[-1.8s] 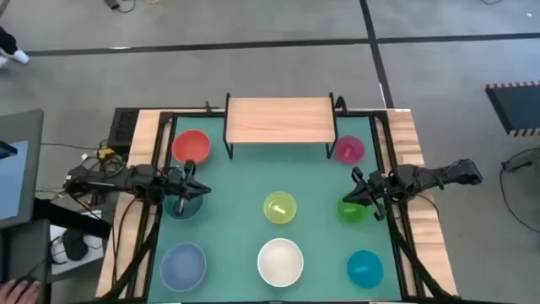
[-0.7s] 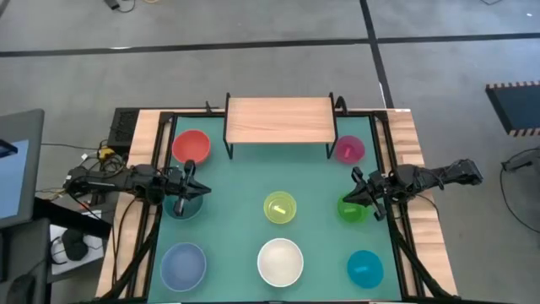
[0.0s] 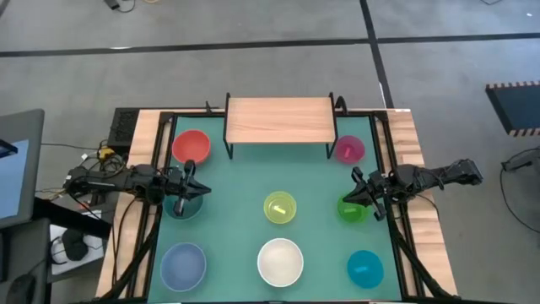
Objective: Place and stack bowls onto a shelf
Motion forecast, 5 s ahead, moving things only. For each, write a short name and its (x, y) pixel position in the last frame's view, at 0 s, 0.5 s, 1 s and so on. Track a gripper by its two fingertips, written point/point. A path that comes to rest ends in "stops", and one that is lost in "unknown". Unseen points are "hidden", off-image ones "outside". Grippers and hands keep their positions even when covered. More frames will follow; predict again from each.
robot's left gripper: (211, 192)/(211, 192) (211, 192)/(211, 192) (211, 191)/(211, 191) (206, 160)/(206, 160) (203, 153)/(203, 153) (204, 152)/(204, 153) (203, 146)/(207, 150) (183, 149)/(190, 149) (193, 153)/(200, 155) (202, 131)/(209, 134) (207, 129)/(214, 131)
robot's right gripper: (344, 201)/(343, 200) (344, 201)/(343, 200) (344, 201)/(343, 200) (357, 189)/(356, 188) (342, 158)/(342, 158) (343, 149)/(343, 149) (339, 144)/(339, 144) (324, 155)/(329, 155) (319, 170)/(324, 171) (351, 157)/(358, 157) (363, 152)/(368, 153)

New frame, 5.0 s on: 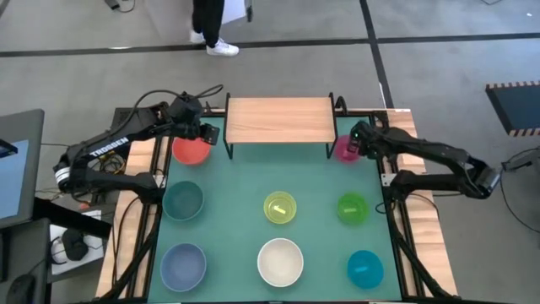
pink translucent bowl: (348, 149) (345, 148) (343, 148) (348, 134) (347, 118) (323, 99) (310, 102) stops
robot's left gripper: (207, 129)/(214, 131) (209, 129)/(216, 131) (210, 127)/(217, 130) (214, 132)/(221, 135) (216, 136)/(223, 139) (223, 135)/(230, 138) (224, 138)/(230, 141) (225, 136)/(231, 139) (228, 138)/(234, 142) stops
robot's right gripper: (363, 152)/(368, 153) (357, 150)/(363, 152) (353, 150)/(358, 151) (356, 150)/(356, 150) (358, 113)/(358, 113) (329, 97)/(329, 96) (320, 101)/(322, 100) (322, 96)/(331, 94) (322, 118)/(328, 114) (325, 152)/(331, 148) (329, 169)/(335, 166)

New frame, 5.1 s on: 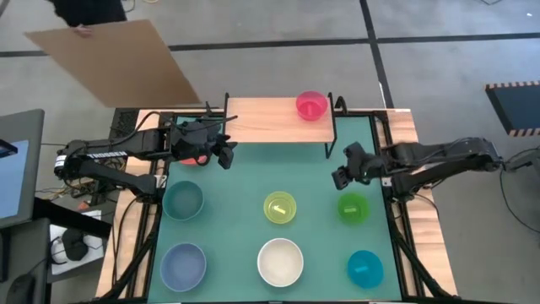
green translucent bowl: (353, 208) (353, 208) (353, 208) (343, 209) (334, 195) (325, 177) (316, 154) (315, 144) (311, 141) (312, 131) (315, 116)
robot's left gripper: (232, 137)/(237, 142) (241, 139)/(246, 146) (265, 157)/(268, 164) (270, 160)/(273, 168) (270, 160)/(273, 167) (277, 138)/(281, 146) (292, 137)/(296, 145) (302, 135)/(306, 145) (298, 132)/(300, 134) (298, 128)/(298, 128) (301, 126)/(301, 126)
robot's right gripper: (331, 176)/(338, 172) (348, 197)/(356, 193) (352, 193)/(359, 188) (349, 199)/(351, 197) (344, 197)/(344, 196) (334, 169)/(334, 169) (329, 145)/(329, 145) (327, 136)/(328, 136) (324, 137)/(325, 136) (322, 132)/(325, 131) (319, 125)/(322, 123)

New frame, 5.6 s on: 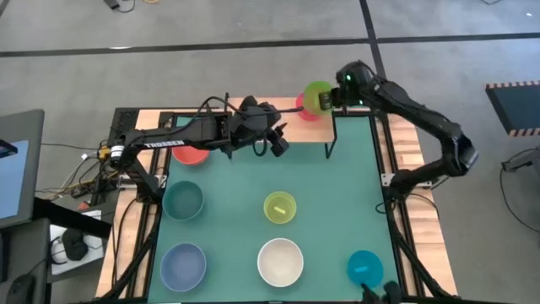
blue translucent bowl: (365, 269) (365, 269) (365, 269) (365, 269) (365, 269) (365, 269) (360, 260) (342, 226) (325, 180) (320, 144) (315, 108)
robot's left gripper: (280, 115)/(286, 124) (271, 129)/(277, 137) (268, 132)/(273, 140) (272, 139)/(275, 148) (278, 133)/(281, 142) (278, 135)/(281, 144) (278, 136)/(282, 145) (274, 140)/(278, 148) (272, 138)/(277, 146) (272, 138)/(276, 146) (268, 139)/(272, 147)
robot's right gripper: (327, 96)/(328, 96) (320, 98)/(322, 98) (325, 107)/(335, 105) (354, 191)/(362, 183) (366, 252)/(370, 241) (362, 261)/(365, 249) (360, 253)/(360, 252) (345, 217)/(345, 217) (326, 157)/(327, 156) (317, 104)/(318, 104) (325, 101)/(326, 101)

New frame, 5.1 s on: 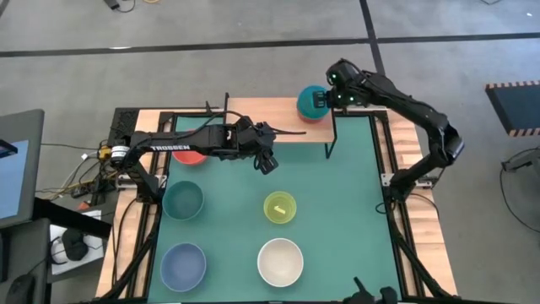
robot's left gripper: (268, 139)/(273, 147) (268, 139)/(273, 147) (268, 141)/(273, 149) (275, 141)/(280, 149) (281, 141)/(284, 151) (277, 149)/(279, 158) (273, 155)/(273, 163) (266, 156)/(266, 162) (249, 168)/(250, 174) (248, 174)/(249, 180) (253, 176)/(253, 182)
robot's right gripper: (325, 103)/(327, 103) (324, 100)/(330, 100) (325, 106)/(330, 106) (326, 109)/(331, 107) (321, 156)/(326, 154) (314, 185)/(319, 183) (295, 196)/(300, 195) (293, 202)/(298, 201) (293, 202)/(297, 200) (294, 205)/(298, 203) (299, 210)/(308, 207)

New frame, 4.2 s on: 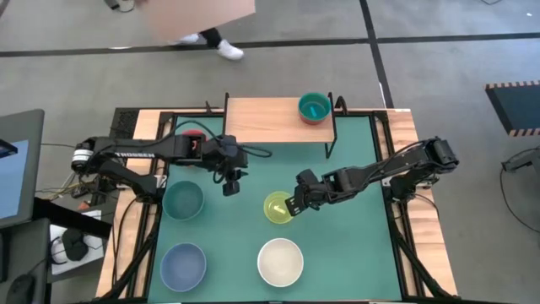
robot's left gripper: (248, 169)/(248, 174) (254, 173)/(254, 179) (253, 175)/(253, 181) (257, 175)/(257, 181) (265, 170)/(266, 175) (265, 169)/(266, 174) (266, 174)/(267, 179) (262, 183)/(264, 188) (260, 188)/(262, 193) (252, 192)/(253, 198) (246, 192)/(245, 198)
robot's right gripper: (293, 203)/(297, 201) (298, 207)/(303, 205) (300, 208)/(310, 204) (302, 208)/(312, 204) (304, 211)/(313, 205) (307, 211)/(315, 203) (309, 213)/(316, 205) (304, 211)/(312, 203) (310, 221)/(318, 213) (307, 214)/(317, 209) (315, 232)/(326, 229)

